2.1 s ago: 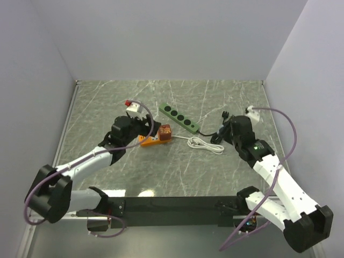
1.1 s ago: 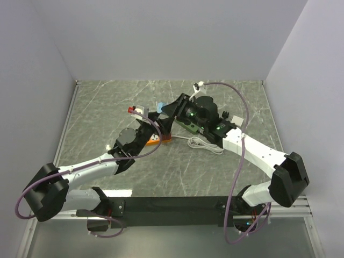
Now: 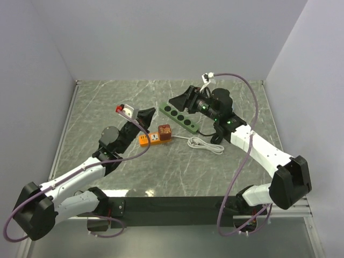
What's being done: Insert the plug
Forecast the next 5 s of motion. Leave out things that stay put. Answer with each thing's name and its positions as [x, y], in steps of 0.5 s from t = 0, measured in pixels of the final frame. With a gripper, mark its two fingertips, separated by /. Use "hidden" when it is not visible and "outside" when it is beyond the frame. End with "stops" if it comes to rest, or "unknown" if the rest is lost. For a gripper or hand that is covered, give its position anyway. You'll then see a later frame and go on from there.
light blue plug adapter: hidden hidden [248, 106] [248, 106] [248, 106] [249, 107] [240, 111] [199, 104] [172, 106] [166, 104] [165, 111]
robot's left gripper: [155, 109]/[155, 109] [147, 109]/[161, 116] [140, 110]/[155, 116] [140, 112]/[155, 117] [141, 114]/[155, 118] [142, 113]/[156, 118] [148, 115]/[161, 121] [154, 111]/[167, 117] [163, 103]/[176, 109] [167, 106]/[172, 108] [159, 107]/[163, 109]
robot's right gripper: [169, 100]/[178, 101] [200, 87]/[213, 90] [237, 84]/[248, 92] [245, 97]/[256, 103] [245, 103]/[256, 108] [247, 105]/[254, 108] [238, 109]/[245, 112] [196, 94]/[203, 95] [169, 103]/[176, 103] [163, 103]/[170, 103] [160, 104]/[170, 99]

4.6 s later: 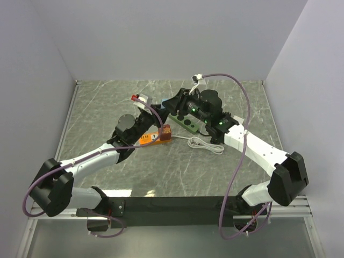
light blue plug adapter: [165, 103] [164, 113] [164, 123] [163, 125] [162, 127] [161, 125] [158, 116] [156, 127] [155, 135] stops
robot's left gripper: [167, 106]/[171, 107] [158, 110]/[162, 113] [165, 124]/[167, 129] [166, 127]/[167, 132] [164, 129]/[166, 133] [160, 122]/[166, 134] [137, 122]/[152, 128] [128, 124]/[143, 129] [121, 126]/[136, 128] [123, 126]/[137, 129] [124, 127]/[138, 130]
robot's right gripper: [163, 103]/[169, 103] [163, 99]/[172, 92] [175, 125]/[174, 112] [169, 130]/[166, 120] [162, 129]/[161, 122] [162, 128]/[161, 123] [156, 112]/[157, 108] [152, 130]/[153, 125] [153, 137]/[153, 132] [153, 134]/[153, 129] [154, 137]/[154, 132]

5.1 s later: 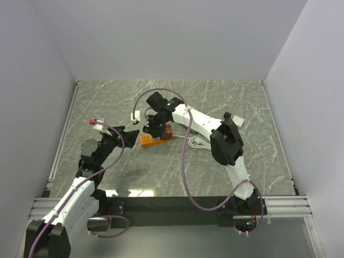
light blue plug adapter: [156, 136] [156, 136] [156, 136] [159, 132] [160, 127] [161, 124] [162, 128] [160, 127] hidden [155, 114] [155, 114]
orange power strip: [156, 139] [156, 139] [156, 139] [159, 134] [161, 130] [161, 127] [162, 130] [160, 129] stops
brown cube adapter: [166, 132] [166, 132] [166, 132] [168, 130] [170, 126] [171, 124] [172, 127] [169, 128] stops
robot's right gripper: [154, 137]/[154, 132] [154, 137]/[154, 132] [154, 138]/[154, 133] [157, 134]/[157, 129] [159, 130]/[159, 125] [159, 127]/[159, 122] [160, 131]/[160, 126] [158, 128]/[160, 124] [149, 117]/[155, 108] [151, 105]/[159, 96] [155, 108]/[163, 106]

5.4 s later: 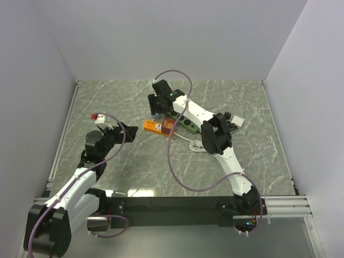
light blue plug adapter: [155, 114] [155, 114] [151, 114] [141, 113] [134, 113] [133, 115] [136, 118] [147, 125] [153, 131] [153, 130] [154, 118]
robot's left gripper: [122, 127]/[137, 127] [123, 126]/[137, 126] [125, 126]/[139, 127] [128, 123]/[143, 124] [127, 118]/[141, 119] [134, 119]/[134, 119] [134, 122]/[134, 122] [147, 132]/[147, 132] [152, 137]/[152, 137] [153, 137]/[153, 137] [141, 126]/[152, 134]
robot's right gripper: [152, 114]/[161, 113] [150, 116]/[158, 115] [151, 118]/[158, 117] [138, 101]/[145, 100] [131, 115]/[137, 114] [131, 117]/[137, 116] [133, 122]/[142, 118] [161, 117]/[161, 102] [158, 137]/[155, 126] [153, 135]/[151, 131] [154, 115]/[155, 110]

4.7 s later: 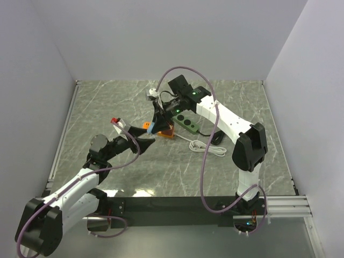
light blue plug adapter: [152, 128] [155, 109] [158, 120] [157, 124] [157, 124] [157, 127] [159, 128] stops
robot's left gripper: [147, 130]/[155, 139] [132, 122]/[146, 128] [127, 122]/[141, 126] [127, 122]/[141, 126] [128, 123]/[141, 127] stops
robot's right gripper: [152, 132]/[151, 127] [153, 111]/[154, 107] [153, 124]/[155, 120] [154, 128]/[156, 124] [156, 128]/[157, 124] [155, 131]/[157, 127] [156, 132]/[158, 127] [157, 131]/[159, 127] [156, 131]/[159, 127] [157, 134]/[160, 128] [155, 130]/[159, 122]

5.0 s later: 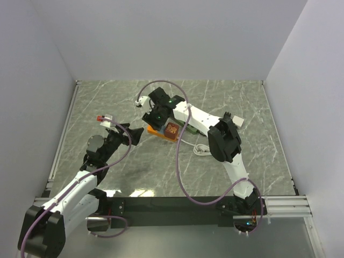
light blue plug adapter: [161, 128] [161, 128] [161, 128] [161, 129] [157, 130] [137, 145] stops
orange power strip: [163, 133] [163, 133] [163, 132] [162, 132] [159, 132] [139, 148] stops
brown cube adapter: [171, 131] [171, 131] [171, 131] [171, 131] [167, 131] [148, 144] stops
coiled white cable: [211, 151] [211, 151] [211, 151] [210, 151] [207, 151] [191, 152] stops
robot's right gripper: [154, 129]/[159, 121] [155, 130]/[160, 121] [166, 122]/[174, 113] [186, 126]/[198, 123] [176, 129]/[186, 125] [155, 141]/[162, 135] [187, 102]/[203, 101] [227, 115]/[242, 122] [234, 115]/[247, 122] [233, 119]/[246, 125] [235, 116]/[245, 120]

